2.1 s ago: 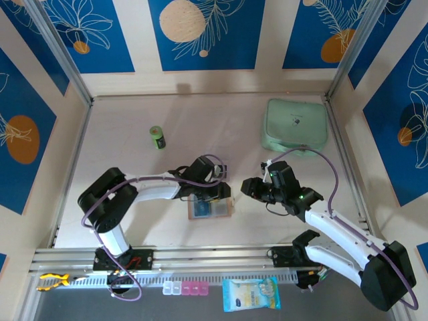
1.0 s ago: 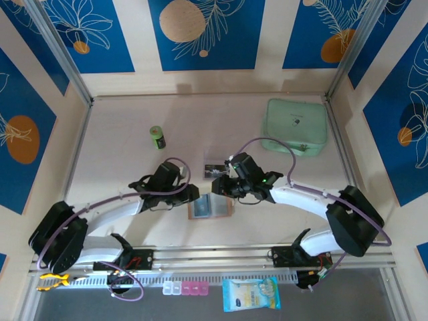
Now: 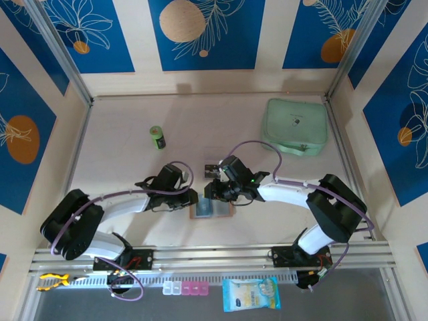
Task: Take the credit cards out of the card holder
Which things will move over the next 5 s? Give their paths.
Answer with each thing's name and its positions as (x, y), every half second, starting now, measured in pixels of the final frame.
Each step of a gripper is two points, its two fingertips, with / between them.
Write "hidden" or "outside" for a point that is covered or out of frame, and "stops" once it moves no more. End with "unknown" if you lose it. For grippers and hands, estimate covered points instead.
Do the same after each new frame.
robot's right gripper: (206, 195)/(210, 196) (206, 198)/(211, 199) (206, 201)/(211, 202) (205, 202)/(210, 203) (206, 202)/(210, 203) (208, 202)/(212, 203) (209, 202)/(213, 203) stops

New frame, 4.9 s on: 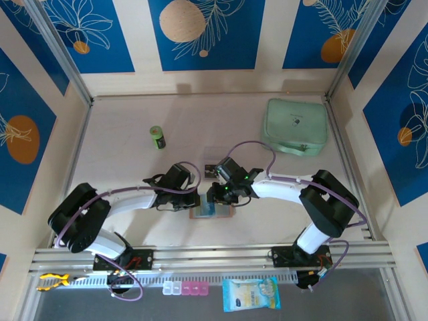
blue credit card: (208, 205) (208, 205) (208, 205) (208, 205) (208, 204) (211, 204) (216, 204) (217, 203) (219, 199) (223, 192) (222, 180)
robot's right gripper: (210, 200)/(215, 200) (212, 201)/(217, 202) (211, 202)/(216, 203) (210, 202)/(215, 203) (211, 203)/(213, 204) (217, 201)/(217, 201) (221, 202)/(221, 202) (220, 203)/(221, 203) (222, 199)/(223, 199) (227, 192)/(227, 192) (227, 179)/(227, 179)

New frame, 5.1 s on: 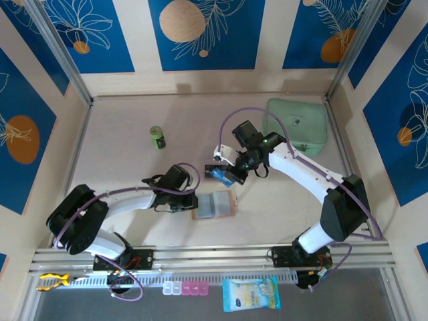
blue credit card: (222, 177) (224, 163) (220, 155) (218, 156) (216, 160) stops
robot's left gripper: (195, 206)/(197, 206) (193, 205)/(194, 205) (188, 204)/(190, 204) (181, 206)/(183, 205) (181, 205)/(183, 205) (183, 206)/(185, 205) (183, 206)/(185, 205) (187, 205)/(189, 205) (190, 207)/(192, 207) (190, 210)/(191, 210) (190, 211)/(191, 210)
robot's right gripper: (227, 177)/(227, 176) (230, 161)/(230, 161) (224, 152)/(225, 152) (223, 156)/(224, 156) (220, 150)/(221, 148) (217, 155)/(217, 155) (218, 154)/(218, 154) (212, 168)/(213, 168) (209, 189)/(210, 189) (205, 202)/(209, 202) (201, 205)/(208, 206)

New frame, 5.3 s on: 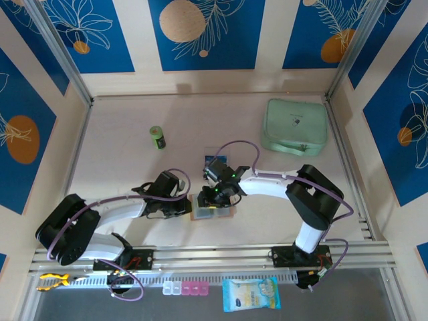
robot's left gripper: (190, 211)/(191, 210) (190, 211)/(191, 211) (191, 206)/(192, 206) (196, 202)/(200, 201) (198, 203)/(204, 202) (201, 204)/(205, 203) (206, 201)/(212, 199) (216, 200)/(224, 198) (219, 202)/(227, 200) (213, 200)/(220, 198) (197, 202)/(199, 201)
robot's right gripper: (202, 205)/(208, 206) (207, 206)/(213, 206) (209, 206)/(215, 206) (210, 206)/(215, 207) (211, 206)/(215, 207) (211, 205)/(215, 206) (216, 197)/(222, 198) (229, 190)/(237, 192) (235, 193)/(243, 196) (229, 196)/(236, 198) (216, 203)/(221, 204)

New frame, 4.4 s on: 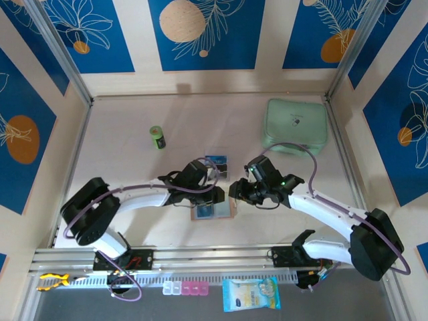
robot's left gripper: (217, 201)/(224, 199) (199, 202)/(203, 201) (195, 204)/(196, 204) (195, 207)/(195, 207) (194, 207)/(195, 207) (194, 208)/(195, 208) (194, 208)/(195, 208) (194, 208)/(195, 208) (194, 206)/(195, 206) (198, 204)/(199, 204) (199, 206)/(199, 206)
robot's right gripper: (231, 194)/(238, 196) (219, 202)/(225, 204) (210, 202)/(214, 203) (208, 203)/(212, 204) (207, 204)/(212, 204) (205, 204)/(209, 205) (205, 204)/(209, 205) (211, 205)/(214, 206) stops

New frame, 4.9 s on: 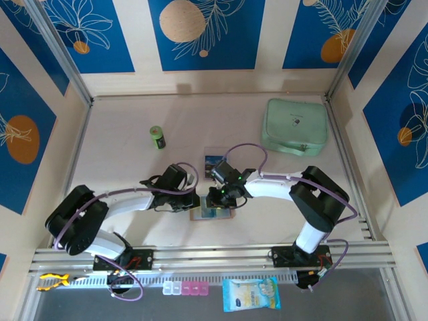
blue credit card: (209, 207) (208, 207) (208, 207) (208, 207) (208, 207) (209, 206) (212, 205) (215, 201) (220, 192) (222, 181) (219, 167)
robot's right gripper: (210, 206)/(213, 206) (209, 205)/(213, 206) (211, 203)/(216, 203) (211, 205)/(217, 205) (210, 206)/(215, 206) (212, 203)/(214, 204) (216, 202)/(217, 202) (219, 200)/(220, 200) (223, 192)/(223, 192) (226, 185)/(226, 185) (223, 163)/(223, 162)

